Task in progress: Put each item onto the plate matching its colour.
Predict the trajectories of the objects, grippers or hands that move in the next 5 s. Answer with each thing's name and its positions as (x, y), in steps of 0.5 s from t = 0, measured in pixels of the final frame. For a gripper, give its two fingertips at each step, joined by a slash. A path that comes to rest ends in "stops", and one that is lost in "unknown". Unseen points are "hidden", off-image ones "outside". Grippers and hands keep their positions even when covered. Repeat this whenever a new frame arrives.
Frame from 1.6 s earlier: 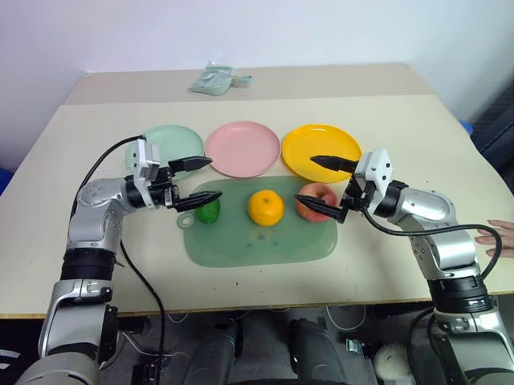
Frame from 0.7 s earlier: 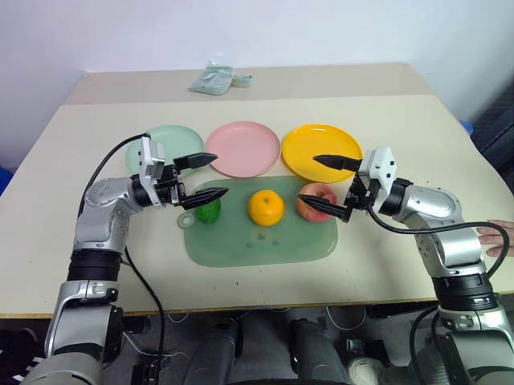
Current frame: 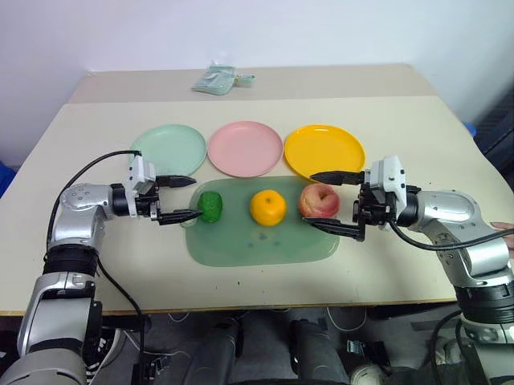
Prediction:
green lime: (208, 207) (192, 172) (176, 138) (159, 140) (156, 155) (151, 165) (149, 168) (149, 168) (149, 168) hidden hidden
left gripper: (197, 180)/(204, 212) (182, 157)/(200, 180) (167, 134)/(196, 149) (153, 130)/(182, 137) (165, 144)/(190, 149) (229, 169)/(239, 194) (251, 175)/(256, 208) (243, 176)/(249, 209) (226, 168)/(232, 200) (216, 166)/(222, 199) (215, 169)/(220, 203)
right gripper: (309, 176)/(301, 218) (309, 164)/(299, 207) (309, 152)/(297, 195) (317, 133)/(299, 173) (322, 125)/(301, 162) (320, 142)/(303, 180) (319, 145)/(304, 184) (316, 144)/(300, 183) (302, 150)/(287, 188) (278, 162)/(263, 197) (261, 176)/(247, 210)

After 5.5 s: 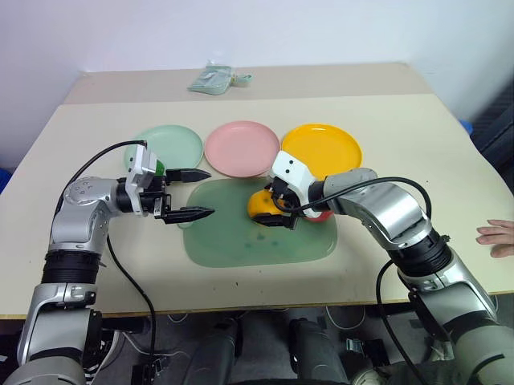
orange: (266, 208) (265, 181) (280, 158) (318, 149) (327, 149) (329, 150) (331, 152) (331, 152) (331, 152) (331, 152) hidden
red apple: (316, 202) (316, 202) (315, 202) (312, 201) (312, 200) (313, 199) (315, 201) (316, 210) (316, 210) (308, 199) (270, 150)
left gripper: (211, 175)/(215, 210) (208, 172)/(214, 208) (210, 165)/(218, 199) (219, 152)/(231, 185) (220, 157)/(231, 190) (219, 170)/(225, 204) (218, 180)/(221, 215) (218, 180)/(222, 215) (218, 180)/(222, 215) (216, 174)/(222, 209) (204, 153)/(220, 181)
right gripper: (264, 187)/(251, 218) (270, 161)/(253, 188) (287, 139)/(267, 159) (322, 132)/(304, 142) (326, 142)/(309, 156) (322, 163)/(307, 185) (317, 179)/(304, 209) (313, 180)/(301, 211) (314, 190)/(303, 219) (308, 179)/(296, 206) (273, 131)/(256, 154)

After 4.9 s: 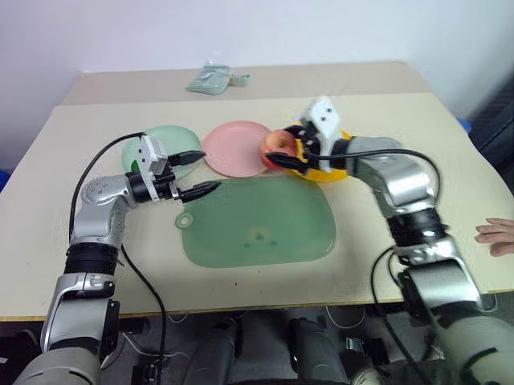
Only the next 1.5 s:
green lime: (148, 168) (141, 170) (137, 171) hidden
red apple: (279, 149) (238, 152) (232, 138) (234, 139)
left gripper: (206, 153)/(222, 183) (192, 151)/(212, 176) (205, 144)/(222, 176) (207, 155)/(215, 188)
right gripper: (281, 130)/(264, 155) (239, 135)/(222, 150) (273, 111)/(251, 138) (303, 184)/(293, 225)

